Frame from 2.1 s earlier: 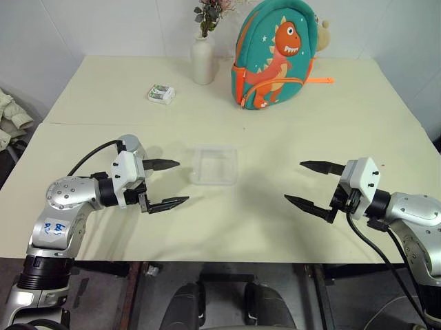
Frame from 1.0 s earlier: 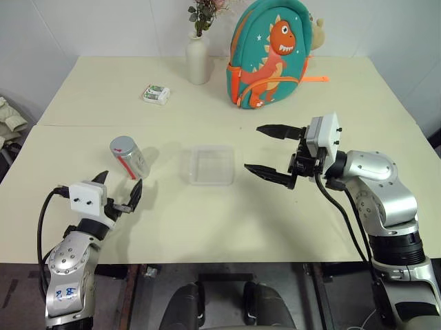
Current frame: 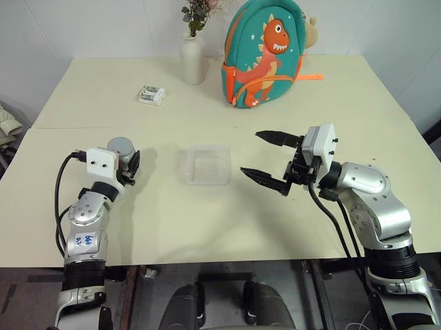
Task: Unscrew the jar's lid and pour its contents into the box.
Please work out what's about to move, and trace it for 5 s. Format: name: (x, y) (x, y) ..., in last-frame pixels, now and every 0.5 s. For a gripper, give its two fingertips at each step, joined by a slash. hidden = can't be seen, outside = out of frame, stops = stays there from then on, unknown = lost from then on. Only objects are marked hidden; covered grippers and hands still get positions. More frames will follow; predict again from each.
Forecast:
silver jar: (125, 161) (148, 144) (203, 140) (211, 147) (217, 153) (222, 159) (225, 161) (227, 162) (225, 161) stops
grey round lid with red mark: (120, 147) (145, 131) (201, 124) (211, 130) (218, 136) (223, 142) (226, 143) (228, 145) (226, 143) (223, 143) (222, 143)
left gripper: (114, 148)/(139, 150) (141, 132)/(165, 138) (205, 131)/(220, 145) (217, 136)/(229, 151) (225, 140)/(236, 158) (232, 146)/(242, 164) (236, 148)/(246, 167) (238, 149)/(248, 169) (236, 148)/(247, 167) stops
right gripper: (255, 133)/(240, 168) (254, 129)/(238, 162) (212, 104)/(187, 133) (211, 113)/(193, 138) (211, 122)/(201, 146) (210, 131)/(208, 156) (211, 129)/(210, 158) (210, 125)/(207, 158) (214, 121)/(208, 153) (225, 119)/(221, 151) (229, 119)/(226, 151)

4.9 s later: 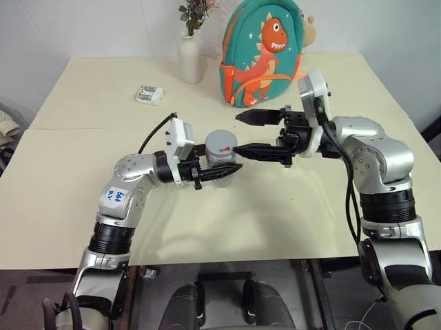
right gripper: (235, 118)/(232, 149) (205, 123)/(201, 157) (232, 120)/(229, 152) (231, 115)/(224, 147) (206, 116)/(198, 153) (214, 121)/(210, 156) (225, 122)/(222, 156) (235, 118)/(234, 150) (226, 116)/(226, 148) (212, 129)/(214, 159) (210, 130)/(210, 151)

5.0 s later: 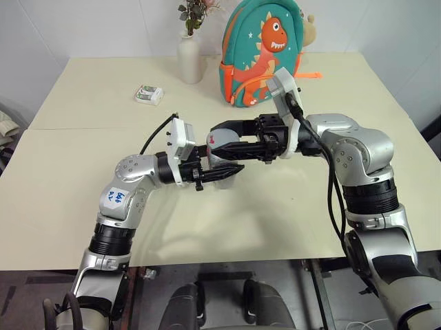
silver jar: (223, 161) (218, 164) (217, 155) (215, 150) (186, 131) (167, 126) (170, 122) (181, 112) (183, 109) (150, 120) (133, 140)
grey round lid with red mark: (223, 141) (287, 98) (310, 157) (296, 173) (294, 173) (298, 175) (300, 175) (298, 173) (296, 172) (294, 171) (291, 171)
left gripper: (234, 147)/(245, 166) (228, 151)/(238, 171) (227, 142)/(239, 161) (225, 136)/(237, 155) (194, 117)/(207, 132) (174, 112)/(187, 127) (178, 115)/(187, 128) (188, 122)/(201, 111) (191, 118)/(204, 107) (144, 113)/(165, 122) (123, 129)/(147, 131)
right gripper: (210, 130)/(210, 151) (279, 87)/(271, 104) (303, 149)/(297, 157) (304, 157)/(284, 168) (291, 129)/(280, 163) (283, 104)/(277, 142) (266, 116)/(261, 151) (271, 109)/(259, 138) (275, 105)/(261, 131) (273, 106)/(260, 131) (259, 107)/(249, 138)

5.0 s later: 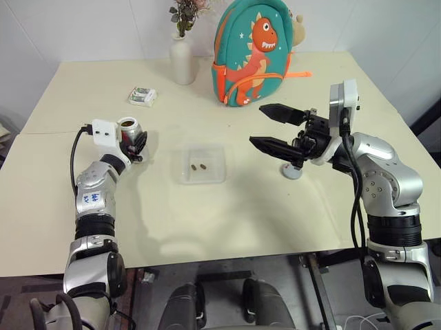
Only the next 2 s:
silver jar: (133, 140) (124, 142) stops
left gripper: (123, 129)/(147, 131) (114, 133)/(147, 138) (107, 151)/(135, 164) (130, 156)/(149, 181) (161, 156)/(170, 192)
right gripper: (259, 107)/(249, 138) (257, 111)/(249, 142) (258, 122)/(251, 153) (270, 134)/(264, 168) (283, 148)/(277, 182)

